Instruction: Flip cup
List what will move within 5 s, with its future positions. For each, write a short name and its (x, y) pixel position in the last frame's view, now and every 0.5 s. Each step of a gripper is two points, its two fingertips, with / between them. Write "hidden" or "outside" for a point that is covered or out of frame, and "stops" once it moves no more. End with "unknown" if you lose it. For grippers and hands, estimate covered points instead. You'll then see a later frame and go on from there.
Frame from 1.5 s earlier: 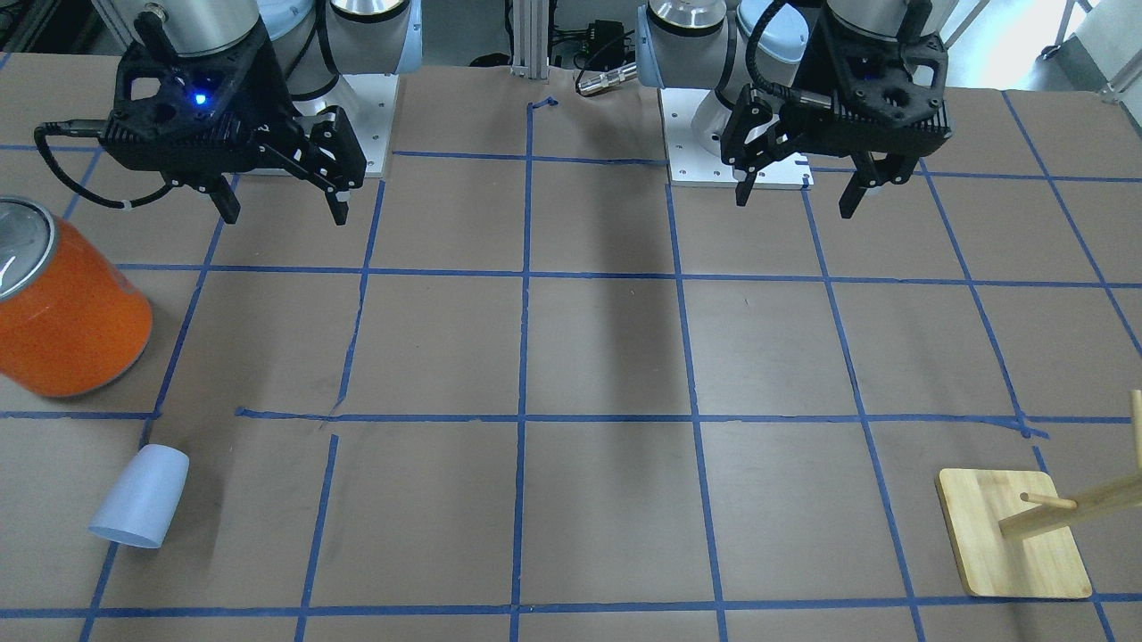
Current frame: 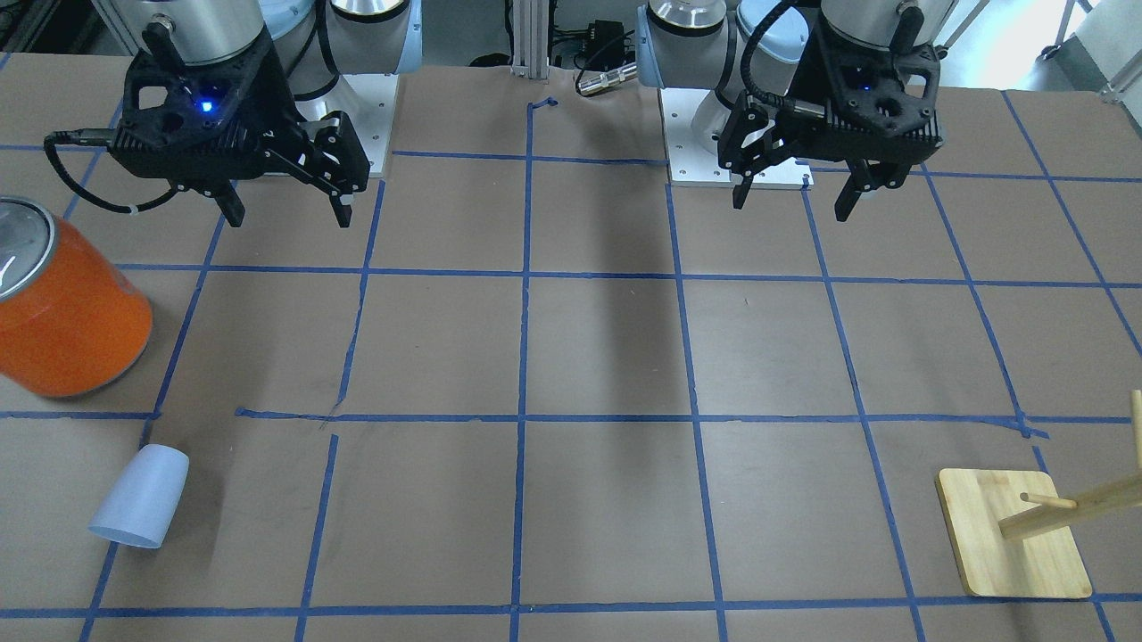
light blue cup: (141, 496) (141, 496) (141, 496) (140, 497) (140, 498) (139, 499) (207, 494) (295, 482) (425, 452) (520, 431) (546, 425)
robot's right gripper: (343, 224)/(245, 224) (296, 285)/(197, 281) (162, 391)/(68, 379) (178, 460)/(101, 450) (191, 477)/(125, 467) (182, 486)/(125, 476) (193, 473)/(133, 471) (341, 448)/(280, 464) (488, 402)/(441, 437) (520, 386)/(498, 432) (537, 400)/(536, 446)

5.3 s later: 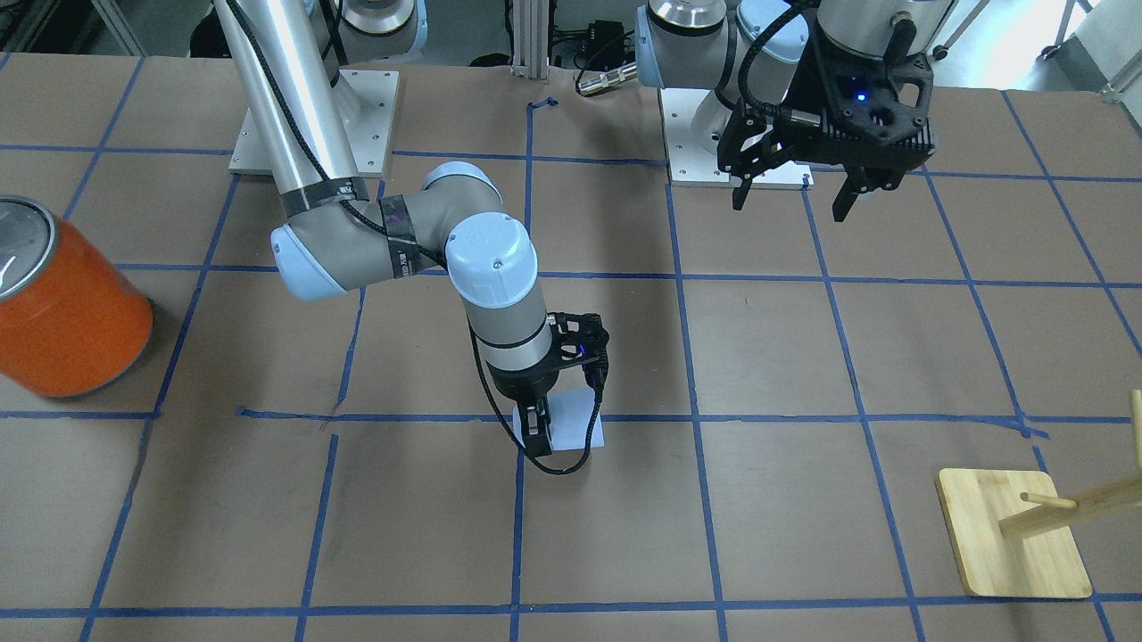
robot's left gripper: (831, 218)/(739, 208) (828, 218)/(737, 207) (822, 216)/(732, 205) (816, 217)/(727, 205) (813, 218)/(724, 206) (797, 229)/(712, 214) (748, 299)/(685, 281) (684, 358)/(638, 342) (654, 385)/(612, 371) (638, 400)/(598, 389) (594, 413)/(556, 399)
robot's right gripper: (542, 402)/(545, 448) (548, 400)/(553, 446) (544, 395)/(550, 448) (537, 363)/(541, 423) (494, 286)/(474, 348) (421, 238)/(355, 285) (395, 232)/(302, 260) (352, 235)/(248, 250) (348, 224)/(248, 224) stops

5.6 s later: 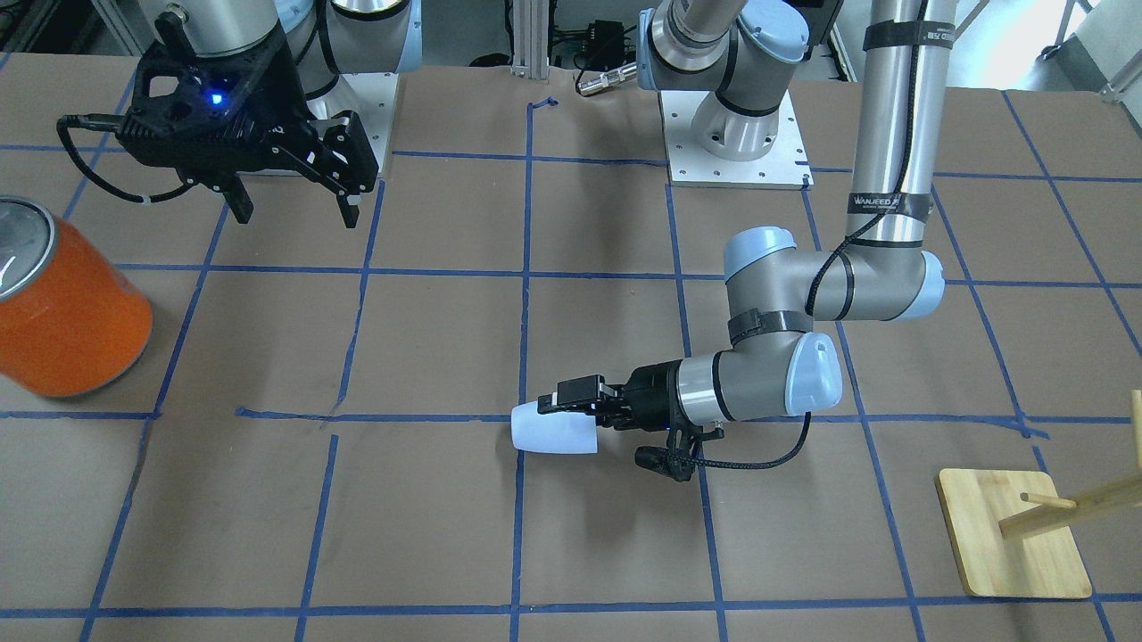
light blue cup: (555, 424) (552, 426) (611, 442) (679, 459) (740, 480) (789, 500) (816, 508) stops
robot's left gripper: (574, 418)/(536, 403) (553, 419)/(541, 414) (555, 417)/(553, 416) (638, 440)/(635, 440) (732, 466)/(728, 465) (776, 493)/(772, 492) (792, 500)/(789, 499) (791, 503)/(786, 502) (838, 501)/(782, 487) (872, 396)/(787, 381) (875, 266)/(783, 255)

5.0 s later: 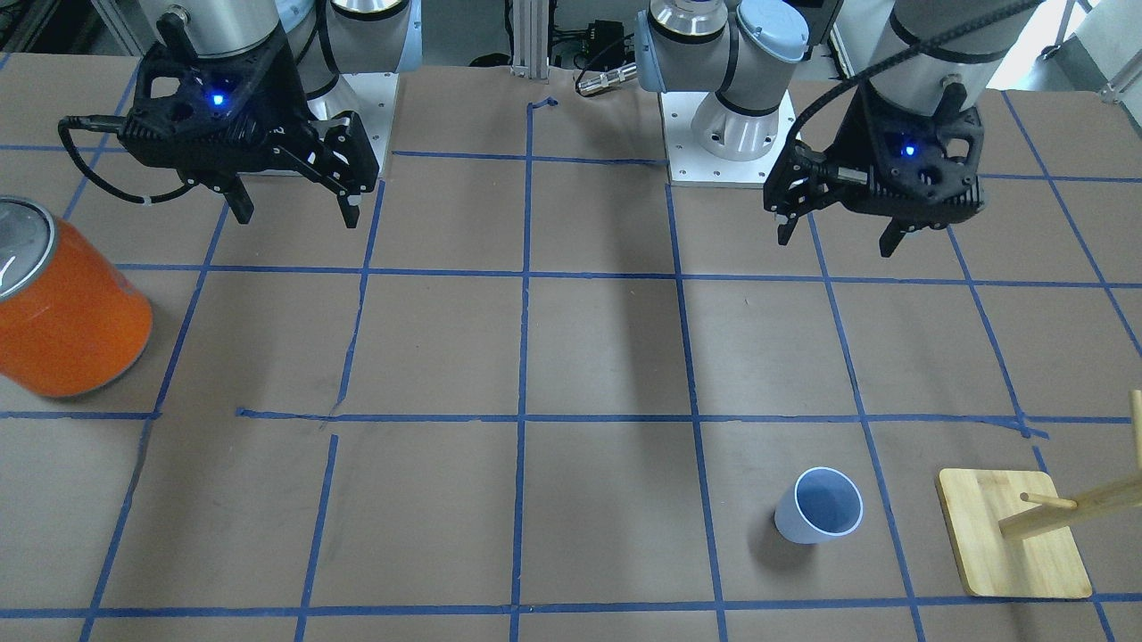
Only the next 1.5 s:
robot's left gripper: (875, 263)/(783, 252) (862, 232)/(770, 222) (872, 217)/(779, 211) (871, 216)/(778, 211)

